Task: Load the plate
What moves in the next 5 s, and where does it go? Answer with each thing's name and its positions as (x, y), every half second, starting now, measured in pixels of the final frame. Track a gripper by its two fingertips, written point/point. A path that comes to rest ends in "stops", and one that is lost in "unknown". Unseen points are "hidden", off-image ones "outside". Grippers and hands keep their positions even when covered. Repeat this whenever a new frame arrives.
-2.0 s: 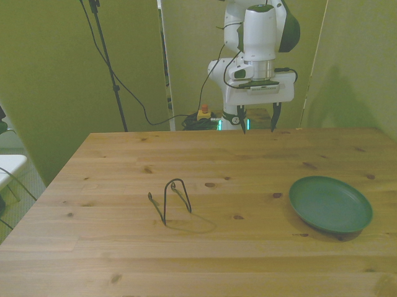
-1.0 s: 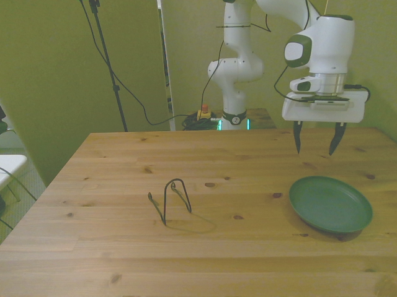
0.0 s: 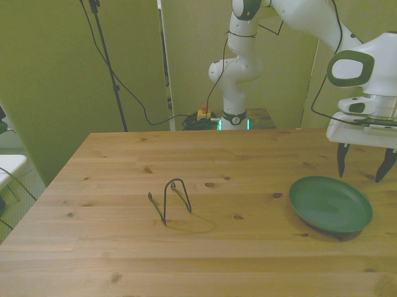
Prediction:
green plate: (331, 204) (331, 204) (331, 204) (331, 204) (330, 204) (328, 203) (324, 195) (331, 190) (355, 183) (371, 169) (375, 162)
robot gripper: (341, 178)/(377, 183) (354, 191)/(391, 199) (346, 192)/(380, 202) (341, 193)/(372, 204) (343, 195)/(366, 201) (350, 197)/(361, 199) (355, 198)/(360, 199) (368, 192)/(371, 192) (394, 176)/(396, 176) (396, 155)/(396, 155) (396, 145)/(396, 145)

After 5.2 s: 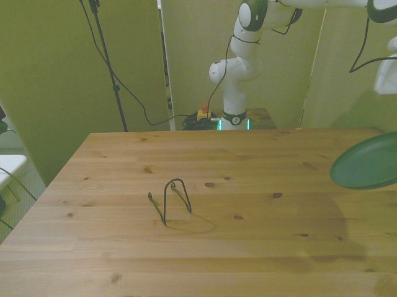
green plate: (377, 160) (325, 142) (256, 137) (234, 135) (211, 128) (189, 138) (178, 150) (167, 163) (158, 171) (158, 176) (160, 179)
robot gripper: (396, 140)/(396, 140) (367, 124)/(370, 125) (290, 118)/(293, 119) (265, 116)/(269, 118) (238, 109)/(241, 110) (208, 119)/(212, 120) (195, 132)/(198, 133) (181, 145)/(185, 146) (170, 155)/(174, 156) (171, 160)/(175, 161) (173, 161)/(177, 162)

